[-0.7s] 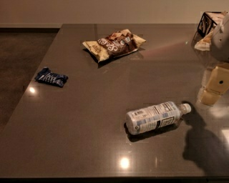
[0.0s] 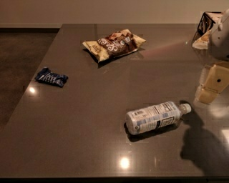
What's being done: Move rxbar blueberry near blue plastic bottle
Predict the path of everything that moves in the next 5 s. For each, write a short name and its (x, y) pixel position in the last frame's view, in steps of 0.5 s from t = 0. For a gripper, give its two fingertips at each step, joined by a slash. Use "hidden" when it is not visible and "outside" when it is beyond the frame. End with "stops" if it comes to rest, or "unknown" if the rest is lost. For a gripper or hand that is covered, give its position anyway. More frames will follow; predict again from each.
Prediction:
robot gripper: (200, 105)/(194, 46) (166, 99)/(165, 43) (132, 93)/(135, 39) (111, 93)/(116, 44) (89, 94)/(97, 48) (71, 95)/(82, 52) (62, 96)/(73, 56) (52, 97)/(64, 61) (46, 97)/(58, 63) (44, 96)/(55, 67) (45, 93)/(54, 73)

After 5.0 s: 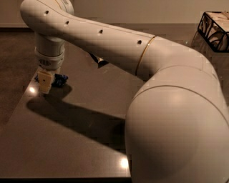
dark blue rxbar blueberry bar: (51, 78) (57, 75) (63, 72) (73, 70) (91, 69) (108, 68) (122, 73) (134, 78) (142, 83) (148, 87) (149, 91)
robot gripper: (45, 93)/(54, 73) (53, 87)/(60, 71) (60, 81)/(65, 70) (72, 77)/(75, 68) (90, 75)/(93, 67) (107, 75)/(110, 67) (121, 79)/(123, 71) (133, 85)/(134, 76) (142, 90)/(143, 81) (148, 94)/(148, 85) (149, 96)/(149, 87)

